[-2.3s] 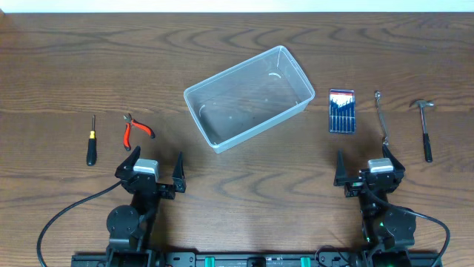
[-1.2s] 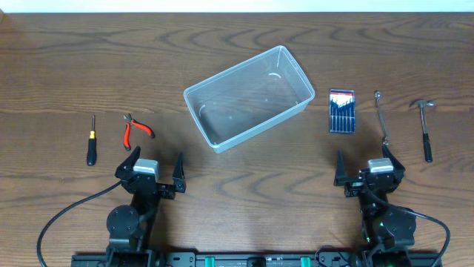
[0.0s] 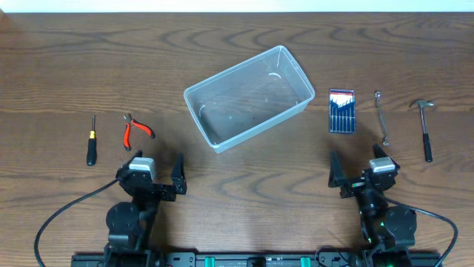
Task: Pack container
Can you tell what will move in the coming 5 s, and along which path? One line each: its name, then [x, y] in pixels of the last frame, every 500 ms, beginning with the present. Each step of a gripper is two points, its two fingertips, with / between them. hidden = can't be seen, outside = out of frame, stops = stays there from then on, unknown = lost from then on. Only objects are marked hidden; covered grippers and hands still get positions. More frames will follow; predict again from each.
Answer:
robot's left gripper: [143, 153]/[180, 155] [126, 133]/[169, 130] [140, 137]/[177, 133] [195, 148]/[207, 150] [224, 153]/[225, 154] [230, 154]/[231, 154] [230, 155]/[230, 156] [222, 150]/[222, 150] [219, 148]/[220, 148] [218, 141]/[219, 141] [205, 133]/[206, 133]
robot's right gripper: [332, 152]/[372, 145] [330, 123]/[370, 118] [319, 67]/[358, 58] [300, 63]/[300, 63] [296, 74]/[296, 74] [295, 87]/[295, 87] [296, 98]/[296, 98] [298, 103]/[298, 103] [296, 99]/[296, 99] [300, 110]/[300, 110] [302, 115]/[302, 115]

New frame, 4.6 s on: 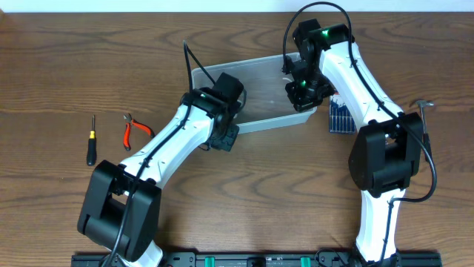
robot's left gripper: [217, 140]/[218, 140] [205, 133]/[206, 133] [172, 124]/[192, 129] [103, 139]/[150, 134] [106, 140]/[153, 135] stops
robot's right gripper: [301, 111]/[301, 111] [300, 112]/[300, 112] [299, 71]/[305, 69] [363, 56]/[409, 63] [334, 107]/[370, 113] [329, 107]/[362, 112] [335, 107]/[368, 113] [331, 110]/[363, 115] [328, 108]/[360, 109] [325, 110]/[357, 109] [329, 110]/[354, 109]

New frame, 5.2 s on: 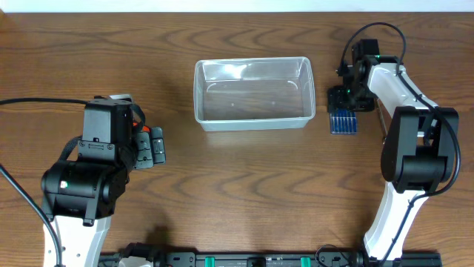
blue precision screwdriver set: [343, 111] [344, 103] [333, 84] [281, 86] [277, 105] [273, 109] stops
robot's left gripper: [106, 142]/[153, 137] [106, 142]/[153, 137] [114, 134]/[159, 130] [91, 135]/[133, 122] [92, 135]/[134, 122] [92, 134]/[134, 121] [87, 144]/[134, 132] [113, 121]/[147, 102] [133, 127]/[163, 109] [134, 135]/[162, 117] [136, 134]/[163, 117]
robot's right gripper: [330, 110]/[353, 110] [330, 110]/[352, 110] [325, 66]/[349, 61] [270, 97]/[282, 76] [269, 117]/[278, 98] [263, 113]/[276, 84] [273, 46]/[305, 21] [330, 45]/[372, 35] [330, 52]/[371, 42] stops

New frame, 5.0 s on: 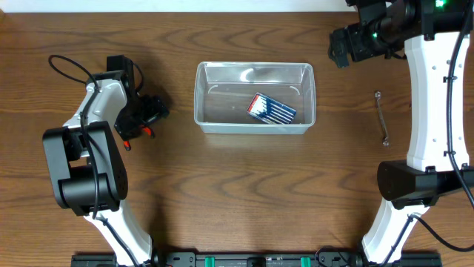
red-handled pliers: [136, 131] [136, 131] [135, 131] [135, 130] [134, 126] hidden hidden hidden [226, 119] stops
robot's left gripper: [136, 134]/[163, 117] [133, 135]/[158, 117] [136, 134]/[154, 121] [142, 129]/[148, 125] [145, 127]/[145, 127] [150, 98]/[150, 98] [221, 89]/[222, 89] [226, 114]/[226, 114] [220, 115]/[230, 126] [209, 101]/[226, 120] [83, 71]/[135, 76]

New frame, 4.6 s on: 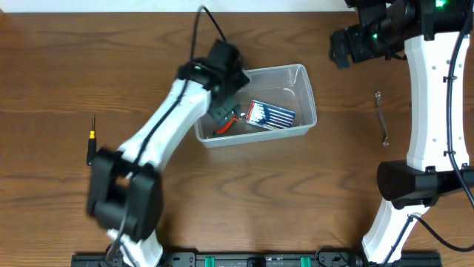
black and yellow screwdriver: [92, 143] [92, 143] [92, 143] [92, 143] [92, 143] [92, 143] [92, 143] [92, 143] [93, 143] [94, 142] [120, 95]
robot's left gripper: [206, 90]/[226, 111] [47, 94]/[100, 86] [43, 146]/[79, 127] [70, 140]/[106, 131] [78, 144]/[112, 141] [70, 152]/[104, 147] [74, 153]/[106, 148] [85, 149]/[102, 145] [92, 146]/[101, 144] [94, 145]/[97, 144] [115, 108]/[118, 108]
robot's right gripper: [331, 56]/[371, 44] [331, 57]/[371, 44] [331, 57]/[371, 45] [375, 34]/[421, 32] [413, 38]/[459, 47] [410, 46]/[456, 55] [410, 46]/[456, 55] [410, 47]/[456, 56] [410, 48]/[455, 57] [409, 49]/[455, 58] [408, 54]/[453, 63]

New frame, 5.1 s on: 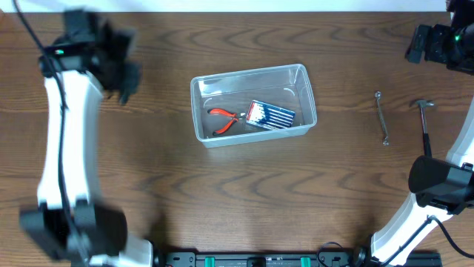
black and yellow screwdriver: [126, 83] hidden [241, 113] hidden [224, 98] [225, 101] stops
robot's left gripper: [131, 75]/[134, 76] [253, 94]/[255, 96] [237, 111]/[240, 115] [228, 107]/[237, 122] [124, 66]/[162, 82] [43, 96]/[83, 86] [56, 100]/[92, 90] [58, 103]/[95, 93] stops
robot's right gripper: [408, 55]/[453, 64] [403, 57]/[449, 66] [402, 56]/[447, 65] [402, 56]/[446, 65] [370, 57]/[415, 53] [394, 103]/[445, 100] [376, 119]/[413, 112] [369, 131]/[401, 126] [370, 124]/[402, 119] [371, 124]/[401, 120] [383, 122]/[388, 121]

